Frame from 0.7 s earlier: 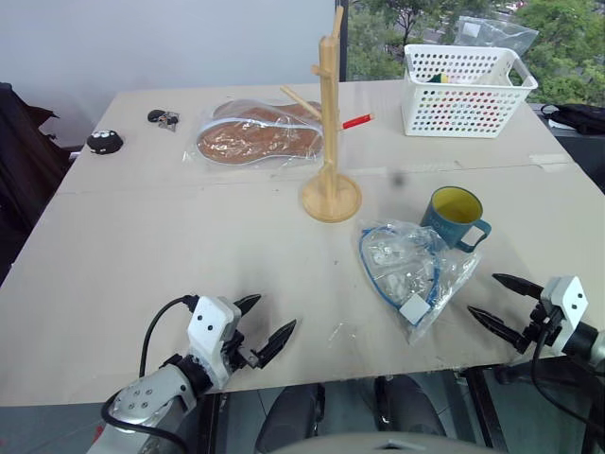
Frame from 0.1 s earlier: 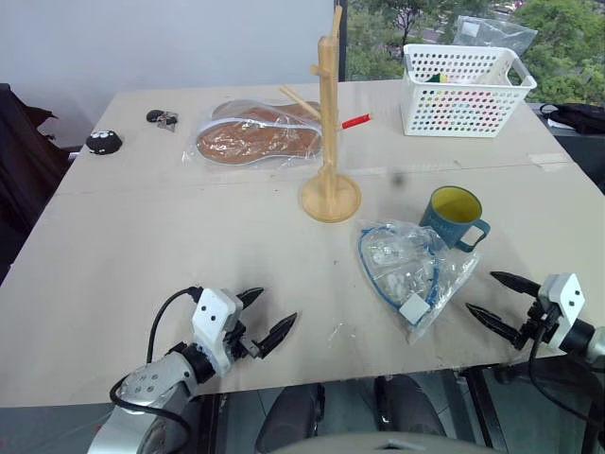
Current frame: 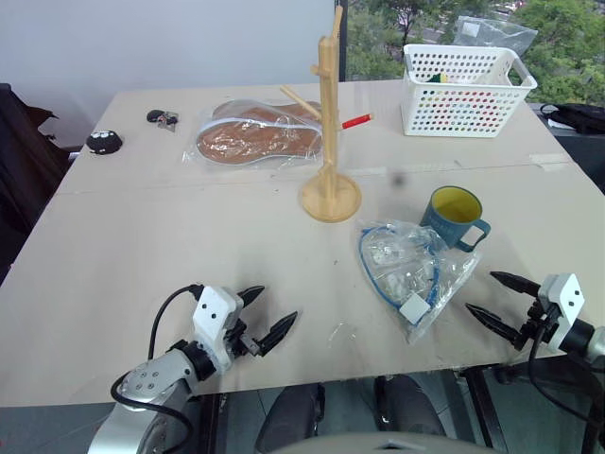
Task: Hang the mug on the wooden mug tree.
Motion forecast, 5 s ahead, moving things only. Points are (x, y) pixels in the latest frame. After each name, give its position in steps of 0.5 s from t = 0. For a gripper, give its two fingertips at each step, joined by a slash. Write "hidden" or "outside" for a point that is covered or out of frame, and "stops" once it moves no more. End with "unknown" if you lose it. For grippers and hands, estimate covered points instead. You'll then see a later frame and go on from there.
clear plastic bag with blue-rimmed item: (414, 274) (410, 277) (407, 280) (402, 286) (461, 316) (532, 299) (582, 247) (578, 251) stops
left gripper: (265, 287)/(298, 311) (280, 279)/(310, 312) (296, 272)/(321, 313) (308, 269)/(330, 315) (339, 263)/(349, 322) (366, 248)/(374, 312) (379, 230)/(394, 286) (374, 230)/(394, 281) (373, 234)/(394, 283) (366, 240)/(387, 287) (359, 224)/(385, 269)
right gripper: (490, 272)/(465, 304) (460, 272)/(443, 293) (431, 272)/(421, 283) (411, 269)/(407, 271) (477, 295)/(473, 298) (516, 311)/(512, 314) outside outside outside (473, 239)/(465, 240) (469, 214)/(462, 219)

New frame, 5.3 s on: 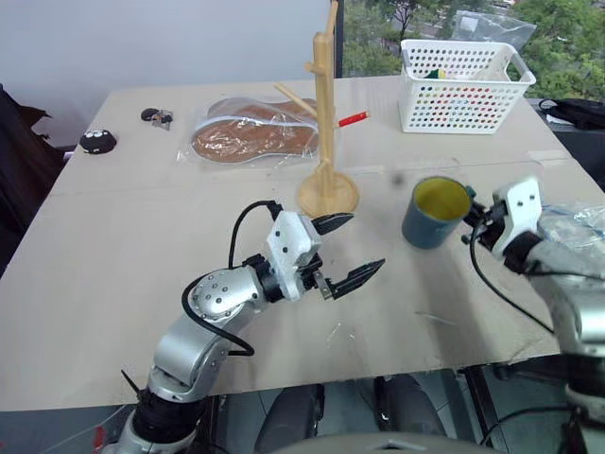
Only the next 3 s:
teal mug with yellow interior: (438, 212) (409, 180) (387, 161) (364, 142) (351, 154) (351, 157) (354, 159)
left gripper: (354, 215)/(385, 259) (330, 200)/(370, 237) (310, 188)/(355, 220) (290, 177)/(341, 203) (289, 186)/(339, 214) (284, 219)/(327, 245) (274, 251)/(311, 274)
right gripper: (467, 199)/(460, 206) (432, 154)/(427, 162) (401, 127)/(398, 134) (371, 99)/(369, 107) (384, 88)/(376, 121) (432, 136)/(413, 175) (447, 241)/(421, 266)

